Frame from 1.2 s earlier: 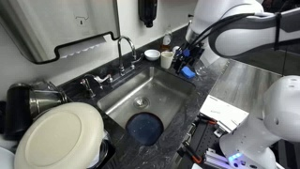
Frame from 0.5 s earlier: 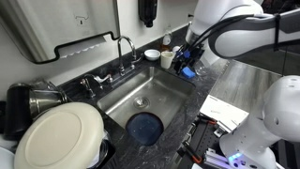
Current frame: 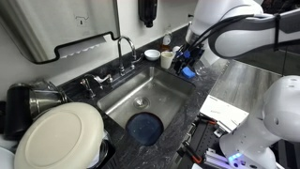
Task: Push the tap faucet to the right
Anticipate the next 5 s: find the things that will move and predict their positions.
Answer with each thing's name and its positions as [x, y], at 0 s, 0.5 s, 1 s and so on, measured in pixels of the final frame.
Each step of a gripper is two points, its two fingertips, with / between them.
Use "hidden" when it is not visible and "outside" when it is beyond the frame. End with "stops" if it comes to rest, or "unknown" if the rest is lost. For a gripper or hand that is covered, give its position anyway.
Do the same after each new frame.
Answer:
gripper: [190, 65]/[178, 73] [183, 64]/[171, 71] [168, 61]/[156, 67] [153, 54]/[142, 61] [150, 51]/[139, 58] [153, 50]/[141, 55] [148, 51]/[136, 56] [142, 48]/[130, 54] [140, 44]/[128, 50] [141, 42]/[129, 48] [145, 41]/[133, 46]

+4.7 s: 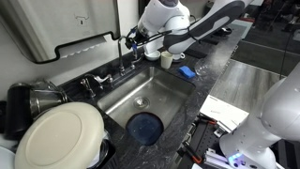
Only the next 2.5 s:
gripper: [141, 42]/[129, 47] [149, 41]/[137, 46] [150, 42]/[139, 46] [152, 52]/[142, 57] [168, 53]/[160, 59] [177, 43]/[170, 50]

